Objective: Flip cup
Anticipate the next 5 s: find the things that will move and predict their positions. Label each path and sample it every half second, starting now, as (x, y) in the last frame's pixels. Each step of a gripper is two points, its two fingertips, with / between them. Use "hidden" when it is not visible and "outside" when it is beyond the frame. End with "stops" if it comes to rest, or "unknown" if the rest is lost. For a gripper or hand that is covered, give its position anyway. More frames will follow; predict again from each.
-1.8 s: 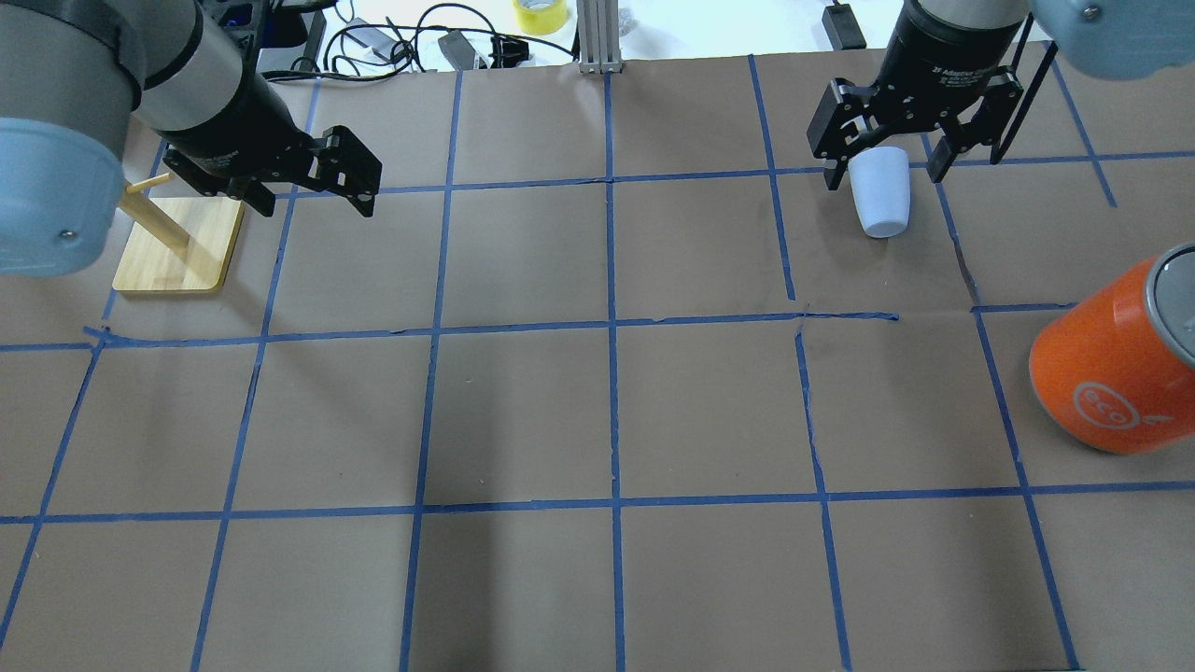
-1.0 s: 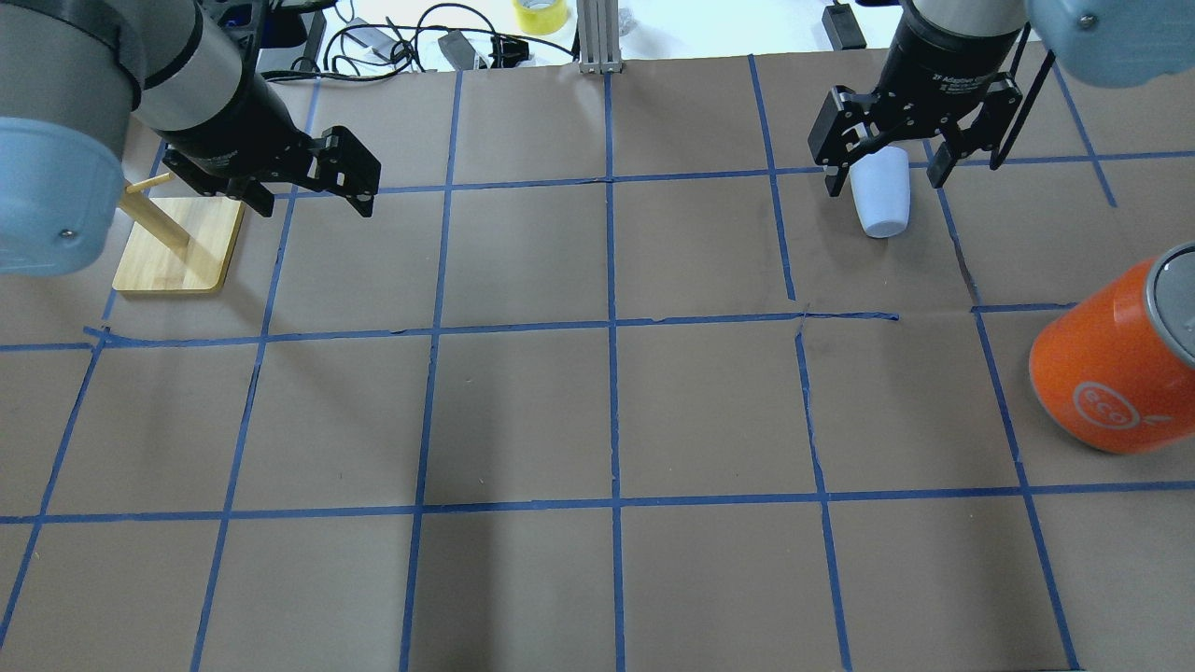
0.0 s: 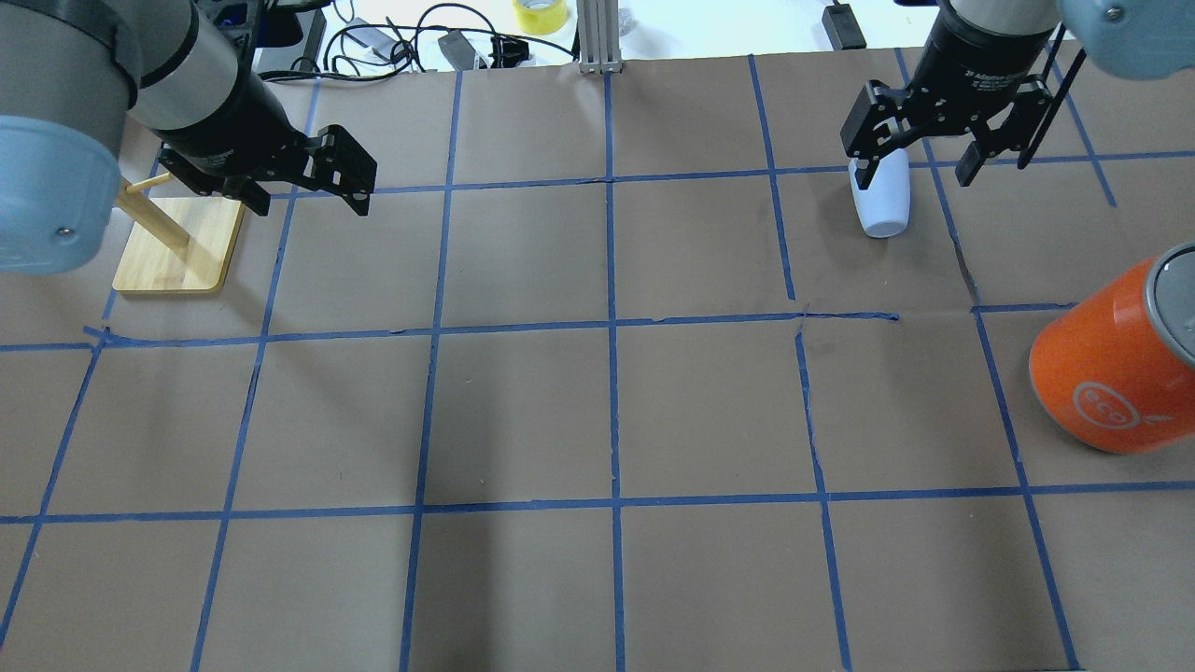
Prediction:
pale blue cup: (879, 192) (879, 192) (879, 192) (879, 192) (878, 194) (879, 194) (851, 178) (790, 166) (579, 208) (547, 249) (523, 277)
robot's right gripper: (864, 183)/(957, 180) (866, 180)/(957, 177) (867, 170)/(947, 165) (853, 182)/(921, 178) (844, 194)/(908, 192) (849, 194)/(909, 191) (827, 170)/(880, 164) (695, 178)/(741, 150) (579, 243)/(595, 193) (521, 291)/(515, 239) (519, 301)/(506, 250)

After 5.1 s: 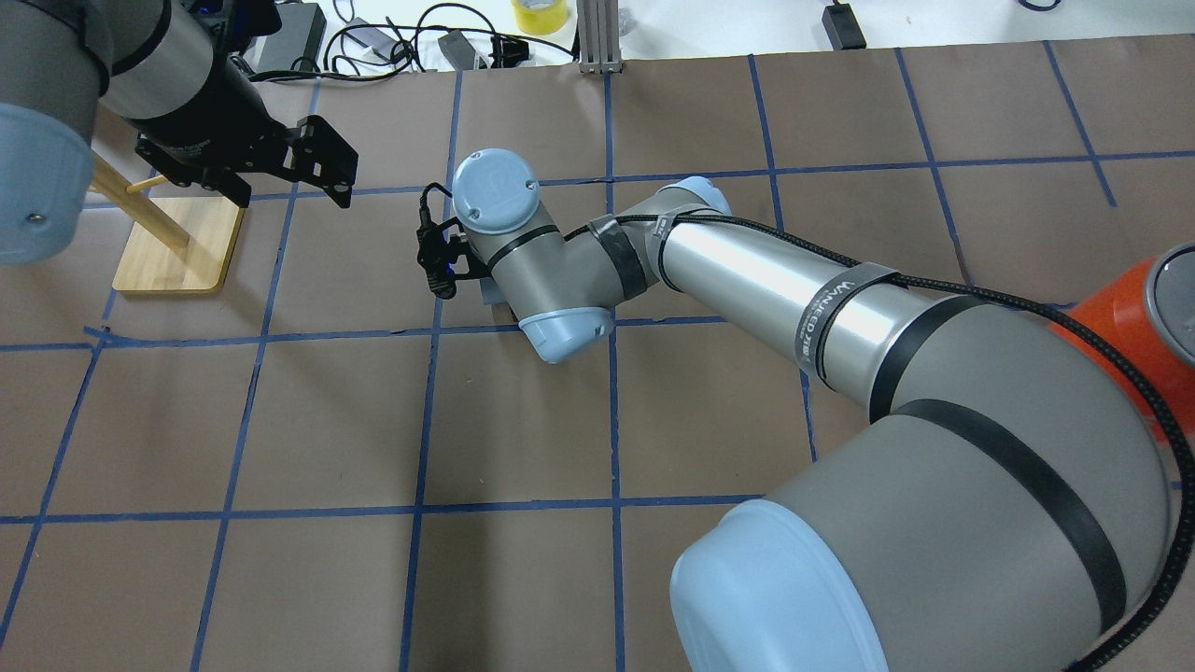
pale blue cup: (519, 282) (518, 286) (517, 287) (517, 287) (517, 287) (517, 285) (517, 285) (520, 282) (521, 273) (470, 242) (375, 206)
robot's left gripper: (253, 200)/(345, 199) (233, 203)/(318, 199) (274, 213)/(342, 201) (339, 233)/(386, 214) (417, 272)/(448, 242) (459, 301)/(479, 264) (480, 296)/(496, 258) (510, 275)/(519, 252) (515, 254)/(515, 252) (482, 216)/(484, 214) (383, 200)/(386, 201)
robot's right gripper: (519, 302)/(506, 251) (519, 303)/(505, 245) (523, 291)/(513, 229) (602, 219)/(629, 160) (714, 167)/(779, 133) (803, 146)/(888, 133) (840, 140)/(929, 131) (843, 140)/(931, 132) (845, 142)/(934, 134) (851, 154)/(942, 146) (852, 153)/(945, 145)

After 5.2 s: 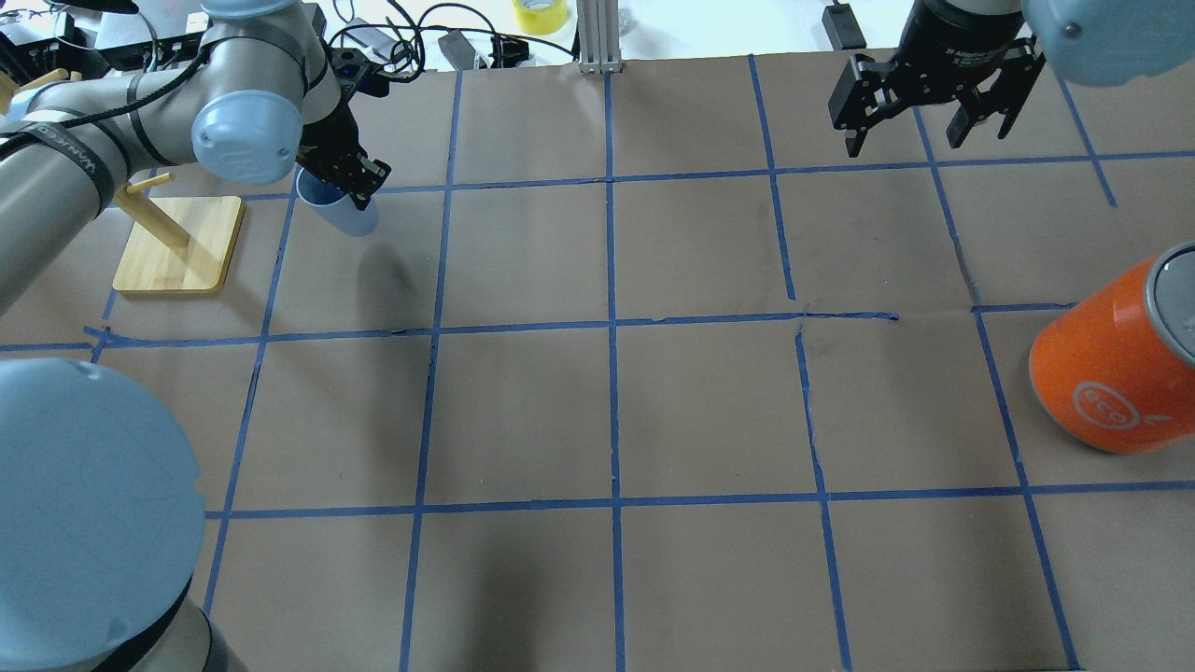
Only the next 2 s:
robot's left gripper: (360, 203)/(363, 204) (358, 217)/(362, 219) (329, 194)/(375, 210) (278, 153)/(349, 175) (244, 161)/(337, 167)

